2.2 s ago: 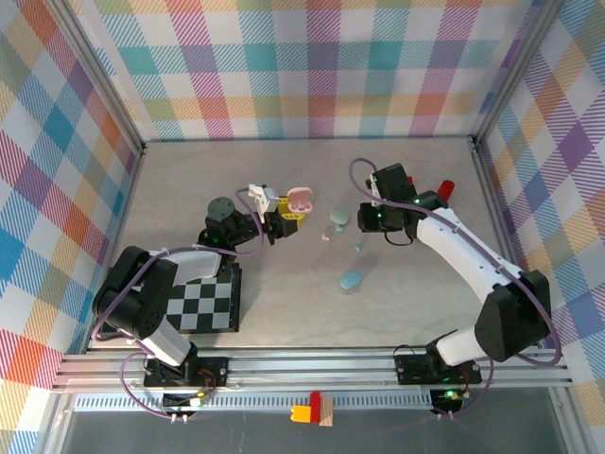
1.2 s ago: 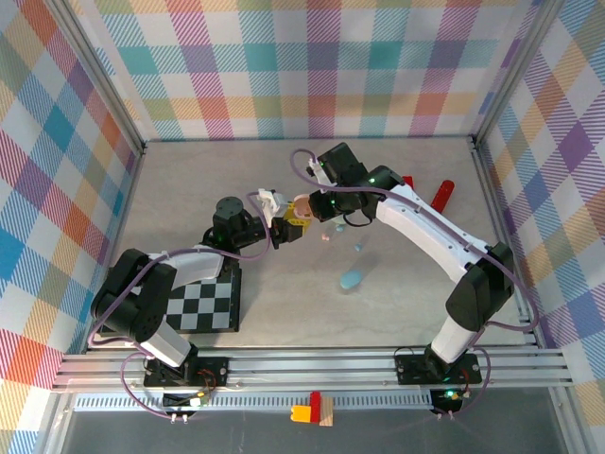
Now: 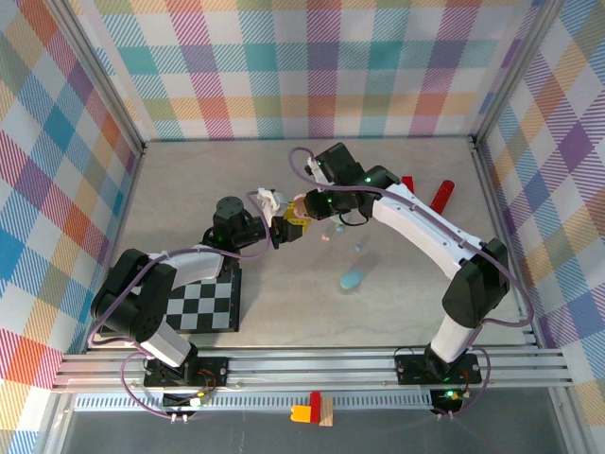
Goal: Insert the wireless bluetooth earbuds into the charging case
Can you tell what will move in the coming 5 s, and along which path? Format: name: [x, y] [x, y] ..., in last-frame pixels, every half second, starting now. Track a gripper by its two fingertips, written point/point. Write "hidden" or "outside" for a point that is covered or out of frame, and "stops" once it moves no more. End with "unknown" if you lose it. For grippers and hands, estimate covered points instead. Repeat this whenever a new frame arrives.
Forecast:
pink charging case: [303, 205] [302, 204] [302, 204] [303, 204] [303, 203] [304, 202] [304, 202] [304, 201] [303, 199] [293, 189] [267, 173]
pink earbud: hidden hidden hidden hidden [303, 209] [303, 209] hidden hidden hidden [294, 195] [268, 179]
robot's left gripper: [305, 212]/[310, 221] [305, 211]/[310, 220] [305, 210]/[310, 219] [306, 210]/[310, 220] [306, 210]/[310, 219] [306, 210]/[310, 219] [307, 209]/[311, 217] [307, 208]/[311, 217] [306, 205]/[310, 214] [298, 196]/[303, 205] [275, 181]/[280, 189]
robot's right gripper: [310, 208]/[316, 205] [306, 207]/[316, 204] [303, 207]/[314, 204] [307, 206]/[313, 205] [309, 206]/[314, 204] [309, 206]/[314, 204] [307, 205]/[315, 201] [306, 205]/[316, 201] [307, 206]/[322, 200] [345, 201]/[363, 200] [330, 219]/[348, 218]

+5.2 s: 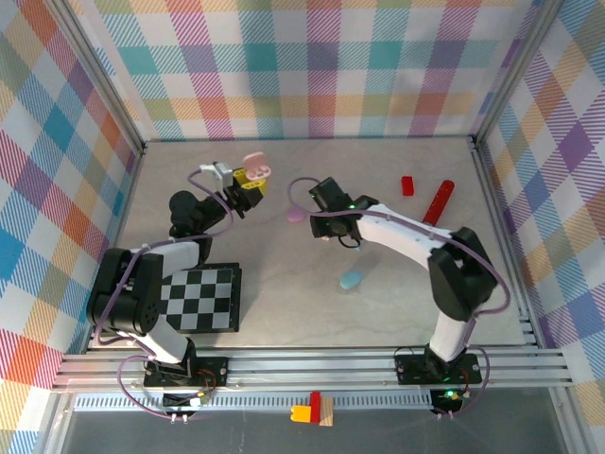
pink charging case: [256, 166] [236, 152] [236, 152] [235, 151] [239, 152] [274, 167] [305, 178] [320, 183] stops
pink earbud: [257, 173] [237, 158] [237, 158] [236, 157] [240, 158] [274, 173] hidden hidden hidden hidden hidden
robot's left gripper: [258, 172]/[264, 179] [238, 158]/[245, 165] [238, 158]/[245, 165] [237, 157]/[245, 165] [241, 157]/[249, 166] [276, 172]/[283, 182] [312, 182]/[317, 192] [320, 188]/[325, 198] stops
robot's right gripper: [319, 226]/[336, 222] [319, 234]/[330, 230] [318, 235]/[327, 231] [322, 237]/[326, 235] [324, 233]/[329, 232] [320, 207]/[325, 207] [306, 184]/[310, 184] [307, 181]/[311, 181] [310, 185]/[314, 185] stops

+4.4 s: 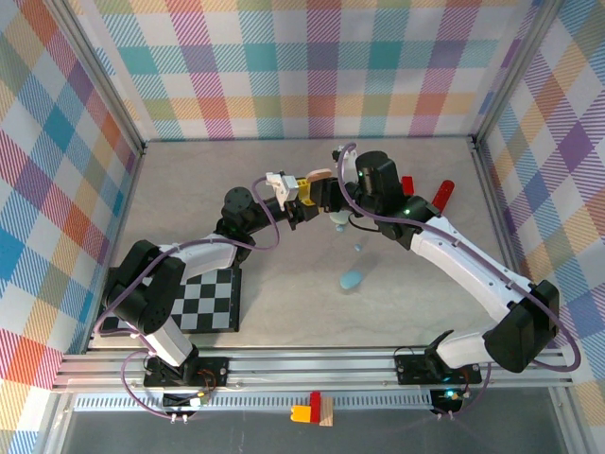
pink charging case: [320, 183] [320, 183] [320, 183] [318, 185] [316, 187] [314, 189] [313, 188] [318, 192] [325, 210] [313, 244] [312, 246]
robot's left gripper: [321, 186]/[326, 197] [320, 187]/[326, 198] [320, 186]/[326, 197] [320, 185]/[325, 197] [318, 188]/[324, 200] [316, 185]/[322, 197] [316, 184]/[322, 197] [317, 185]/[325, 202] [297, 208]/[313, 239] [293, 241]/[311, 270] [310, 268]/[328, 297]
robot's right gripper: [310, 187]/[315, 186] [311, 186]/[318, 185] [310, 185]/[323, 183] [310, 175]/[324, 172] [306, 167]/[321, 166] [319, 176]/[334, 176] [318, 185]/[327, 192] [317, 187]/[319, 189] [331, 200]/[334, 202] [310, 242]/[315, 245] [308, 234]/[322, 239]

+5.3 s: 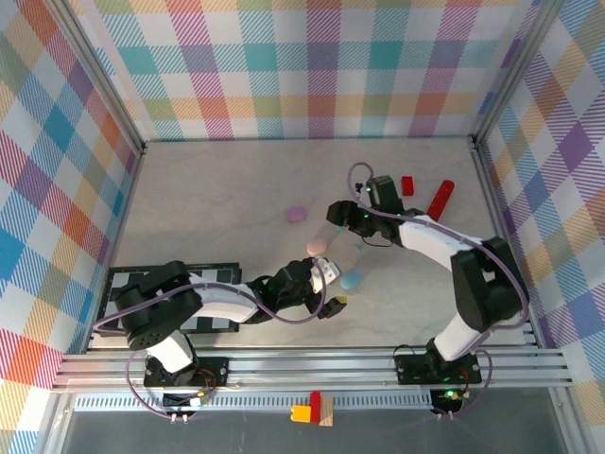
blue charging case: [351, 279] [351, 279] [351, 279] [348, 270] [355, 253] [359, 245] [361, 224] [362, 210] stops
robot's left gripper: [325, 269]/[344, 298] [340, 271]/[355, 293] [347, 279]/[353, 289] [341, 262]/[348, 271] [352, 251]/[357, 262] [355, 246]/[361, 260] [346, 215]/[360, 240] [353, 204]/[363, 225] [363, 207]/[369, 224] stops
robot's right gripper: [328, 216]/[343, 223] [366, 208]/[380, 217] [377, 214]/[390, 224] [373, 231]/[382, 241] [364, 244]/[368, 253] [364, 247]/[366, 250] [368, 222]/[367, 226] [371, 206]/[370, 210] stops

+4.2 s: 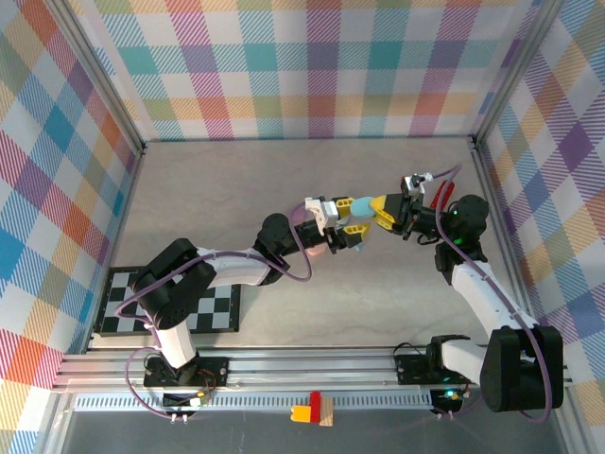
robot's left gripper: [363, 206]/[370, 224] [363, 205]/[370, 222] [365, 205]/[371, 220] [365, 204]/[372, 221] [366, 205]/[372, 221] [366, 205]/[372, 221] [367, 204]/[373, 221] [367, 206]/[373, 221] [368, 208]/[373, 221] [361, 214]/[365, 226] [362, 223]/[363, 235]
robot's right gripper: [372, 204]/[370, 208] [372, 206]/[370, 210] [371, 206]/[370, 211] [371, 206]/[370, 210] [372, 206]/[370, 210] [371, 206]/[370, 211] [372, 206]/[370, 210] [372, 206]/[370, 211] [373, 205]/[370, 215] [377, 202]/[387, 207] [364, 236]/[383, 214]

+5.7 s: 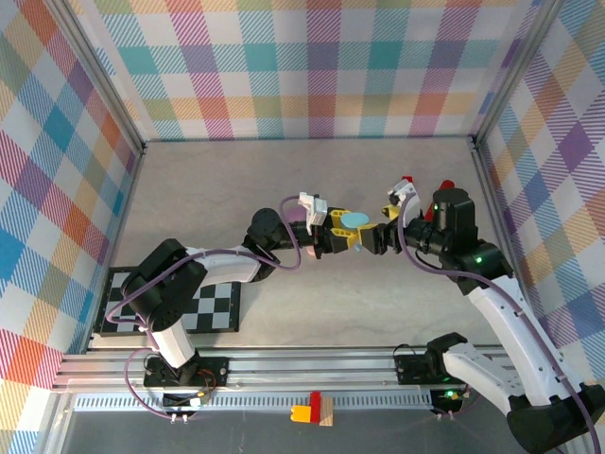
blue charging case: [354, 221] [353, 223] [350, 225] [349, 225] [348, 225] [347, 224] [347, 224] [346, 224] [345, 224] [339, 222] [325, 215]
robot's left gripper: [358, 222]/[360, 234] [357, 228]/[358, 240] [356, 230]/[356, 242] [355, 232]/[354, 244] [356, 227]/[355, 247] [356, 224]/[355, 249] [355, 228]/[355, 246] [355, 229]/[355, 244] [355, 229]/[355, 242] [347, 224]/[348, 237] [334, 219]/[336, 232]
robot's right gripper: [361, 227]/[383, 211] [360, 211]/[383, 198] [351, 219]/[360, 208] [350, 219]/[350, 218] [348, 222]/[349, 220] [347, 217]/[348, 216] [347, 214]/[348, 213] [347, 216]/[347, 214] [344, 220]/[350, 208] [353, 214]/[368, 192] [376, 214]/[396, 216]

